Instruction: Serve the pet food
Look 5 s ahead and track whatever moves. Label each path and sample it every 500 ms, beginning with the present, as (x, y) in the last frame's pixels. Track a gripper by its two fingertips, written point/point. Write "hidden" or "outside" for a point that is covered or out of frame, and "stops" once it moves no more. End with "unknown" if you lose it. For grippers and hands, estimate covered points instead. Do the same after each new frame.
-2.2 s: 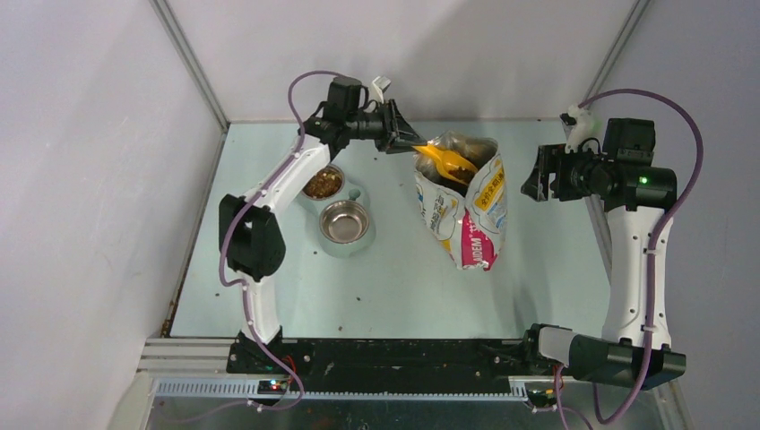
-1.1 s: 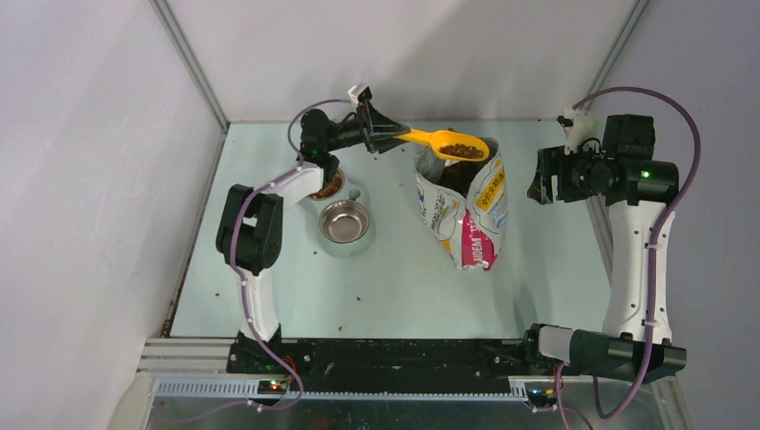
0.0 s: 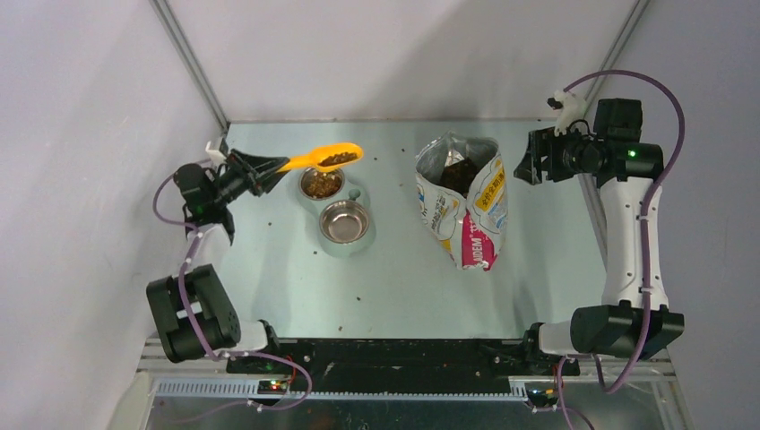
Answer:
orange plastic scoop: (324, 158) (311, 193) (314, 212) (318, 219) (324, 213) (316, 204) (353, 144) (437, 145) (447, 172) hidden hidden
robot's left gripper: (289, 164)/(287, 159) (277, 197)/(277, 192) (281, 216)/(283, 212) (293, 209)/(298, 206) (311, 199)/(316, 199) (304, 191)/(310, 192) (330, 128)/(336, 131) (420, 136)/(424, 141) (444, 168)/(450, 172) (450, 178)/(457, 182) (460, 186)/(466, 190)
robot's right gripper: (516, 172)/(539, 166) (513, 167)/(536, 161) (512, 176)/(535, 169) (514, 177)/(538, 171) (514, 176)/(538, 170) (515, 175)/(538, 169) (516, 173)/(539, 167) (516, 171)/(540, 166) (514, 178)/(538, 173) (511, 186)/(535, 181) (509, 194)/(532, 190)

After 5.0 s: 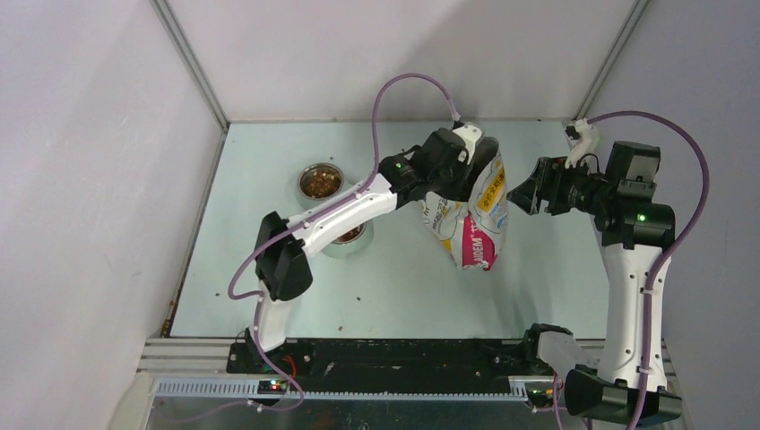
orange plastic scoop: hidden hidden hidden hidden (474, 191) (477, 170) (457, 165) (448, 163) (451, 160) (420, 155) (357, 161)
open pet food bag: (464, 201) (471, 204) (475, 210) stops
robot's left gripper: (460, 187)/(466, 190) (464, 184)/(468, 186) (469, 192)/(473, 194) (468, 190)/(472, 192) (466, 182)/(471, 183) (453, 152)/(456, 150) (433, 151)/(435, 147) (415, 153)/(415, 147) (425, 150)/(424, 144) (386, 143)/(385, 138) (313, 158)/(311, 153)
robot's right gripper: (509, 194)/(532, 190) (509, 194)/(531, 192) (512, 191)/(534, 189) (514, 191)/(537, 188) (518, 195)/(542, 191) (524, 192)/(550, 188) (529, 197)/(555, 193) (539, 203)/(567, 196) (537, 204)/(565, 197) (531, 206)/(558, 198) (526, 200)/(552, 191)

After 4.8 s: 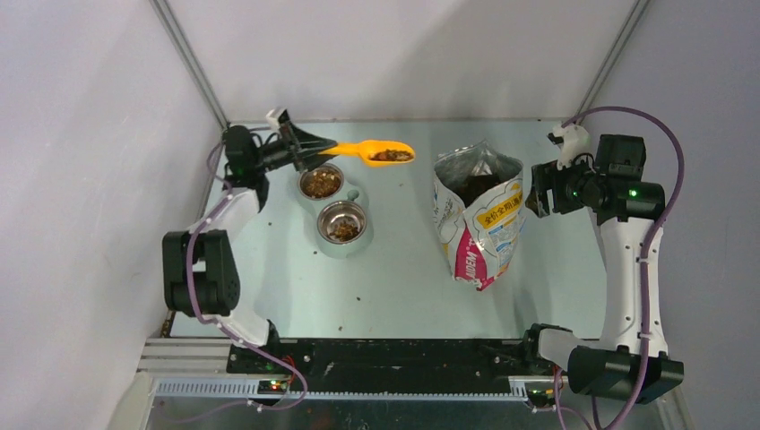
orange plastic scoop: (373, 152) (321, 183) (308, 208) (302, 221) (309, 221) (316, 218) (321, 216) (325, 209) (325, 175) (339, 156) (388, 170)
robot's left gripper: (337, 149)/(336, 143) (289, 187)/(287, 182) (279, 216)/(279, 210) (273, 220)/(275, 215) (284, 213)/(287, 210) (295, 205)/(301, 203) (306, 204)/(311, 203) (311, 200)/(316, 200) (301, 187)/(307, 188) (318, 119)/(323, 120) (414, 112)/(418, 115)

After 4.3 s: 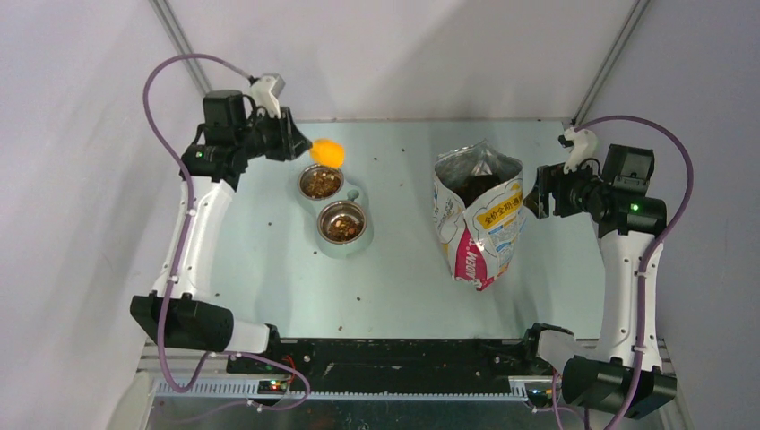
orange plastic scoop: (324, 152) (373, 165) (421, 179) (470, 192) hidden hidden (392, 152) (367, 239) (343, 278) (333, 286) (330, 286)
robot's left gripper: (305, 142)/(311, 143) (383, 101)/(387, 103) (447, 146)/(451, 149) (466, 183)/(472, 186) (475, 190)/(481, 193) (467, 153)/(473, 156) (371, 123)/(376, 125) (348, 232)/(352, 230) (317, 266)/(319, 260) (305, 282)/(311, 269) (293, 282)/(304, 261)
robot's right gripper: (526, 200)/(552, 193) (527, 199)/(554, 192) (528, 202)/(554, 194) (524, 203)/(550, 195) (521, 201)/(547, 194) (521, 199)/(547, 192) (523, 195)/(549, 188) (523, 202)/(548, 194) (517, 212)/(542, 202) stops

